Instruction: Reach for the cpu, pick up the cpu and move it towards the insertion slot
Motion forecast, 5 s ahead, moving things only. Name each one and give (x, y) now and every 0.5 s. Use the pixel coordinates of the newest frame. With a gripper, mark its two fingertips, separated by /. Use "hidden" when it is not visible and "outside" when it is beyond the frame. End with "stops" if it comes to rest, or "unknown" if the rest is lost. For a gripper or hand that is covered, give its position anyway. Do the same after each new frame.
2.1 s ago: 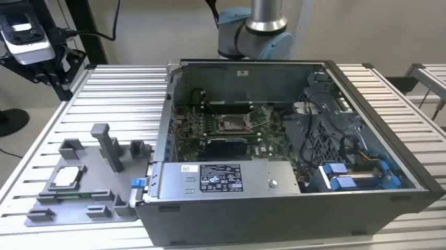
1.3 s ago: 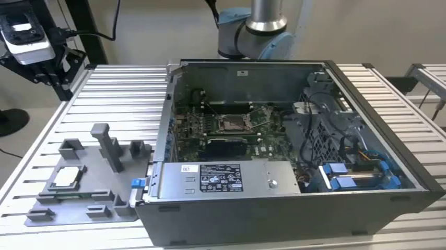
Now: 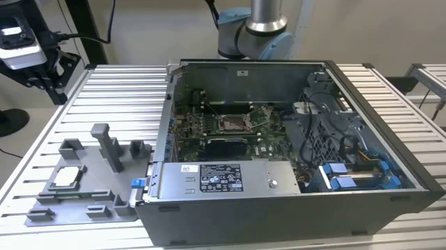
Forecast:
gripper: (60, 100)/(60, 100) (56, 103)/(56, 103) (53, 104)/(53, 104) (49, 106)/(49, 106) (46, 108)/(46, 108) (43, 110)/(43, 110) (40, 112)/(40, 112) (37, 113)/(37, 113) (33, 114)/(33, 114) (30, 114)/(30, 114) (29, 114)/(29, 114)

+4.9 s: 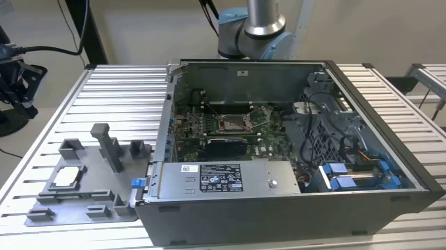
gripper: (29, 114)/(29, 114) (29, 114)/(29, 114) (29, 114)/(29, 114) (29, 114)/(29, 114) (52, 108)/outside (52, 108)/outside (52, 108)/outside (53, 108)/outside (53, 109)/outside stops

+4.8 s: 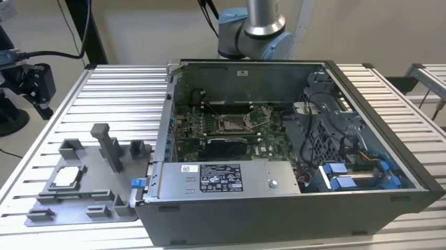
gripper: (54, 111)/(1, 112) (55, 112)/(2, 113) (55, 113)/(2, 114) (55, 113)/(2, 114) (56, 114)/(3, 115) (56, 115)/(4, 116) (57, 116)/(5, 117) (58, 117)/(6, 118) (58, 118)/(6, 119) stops

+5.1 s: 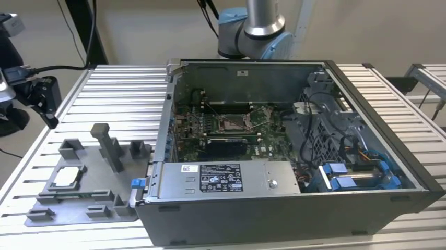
gripper: (59, 120)/(8, 121) (60, 121)/(9, 122) (60, 121)/(9, 123) (61, 123)/(10, 124) (63, 126)/(13, 127) (64, 127)/(14, 129) (65, 130)/(16, 131) (66, 132)/(18, 133) (67, 134)/(19, 135) (68, 135)/(21, 136) (69, 137)/(22, 138)

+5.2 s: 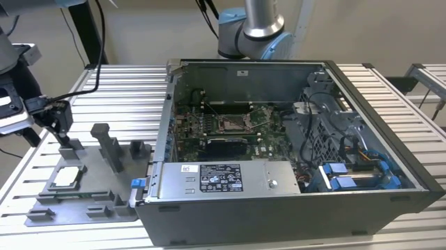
gripper: (69, 138)/(22, 139) (70, 139)/(23, 140) (71, 140)/(25, 141) (71, 141)/(25, 142) (72, 143)/(26, 144) (73, 144)/(27, 145) (73, 145)/(28, 146) stops

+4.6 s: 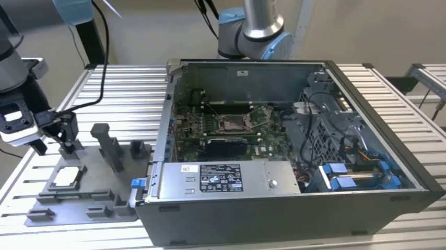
gripper: (74, 146)/(29, 147) (75, 147)/(30, 148) (75, 148)/(31, 149) (76, 149)/(31, 150) (76, 149)/(32, 151) (76, 150)/(33, 151) (77, 151)/(33, 152) stops

